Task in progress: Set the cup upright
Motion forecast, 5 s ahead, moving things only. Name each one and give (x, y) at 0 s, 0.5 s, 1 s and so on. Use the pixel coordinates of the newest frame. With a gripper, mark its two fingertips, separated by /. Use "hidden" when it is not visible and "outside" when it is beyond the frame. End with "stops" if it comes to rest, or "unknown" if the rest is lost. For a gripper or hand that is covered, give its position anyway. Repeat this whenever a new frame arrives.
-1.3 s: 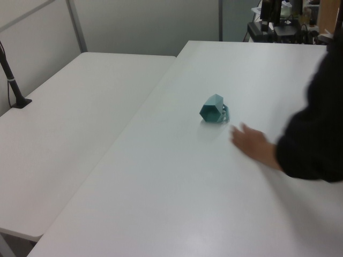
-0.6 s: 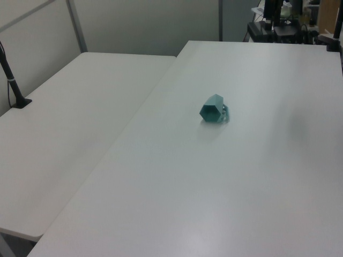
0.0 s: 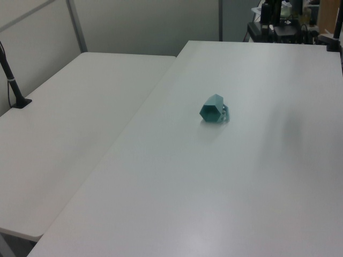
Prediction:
teal hexagonal cup: (214, 109) (214, 109) (214, 109) hidden hidden hidden hidden (212, 102) (214, 88) (234, 79) (246, 86)
gripper: (271, 24)/(265, 33) (248, 32)/(240, 46) (219, 61)/(210, 84) (211, 84)/(208, 109) (210, 91)/(208, 114) (212, 91)/(211, 112) (213, 96)/(212, 104) (211, 97)/(211, 99) (216, 78)/(215, 79) (236, 68)/(236, 68) (257, 74)/(257, 74)

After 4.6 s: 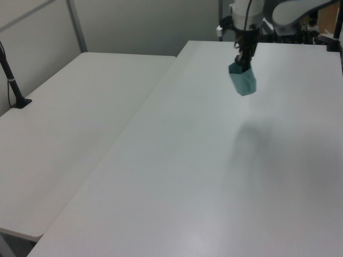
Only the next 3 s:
teal hexagonal cup: (243, 79) (248, 89) (251, 98) (250, 104) stops
gripper: (246, 69)/(245, 69) (257, 79)/(256, 79) (253, 90)/(253, 91) (251, 96)/(251, 97) (251, 97)/(250, 99) (256, 85)/(247, 95) (256, 36)/(246, 45)

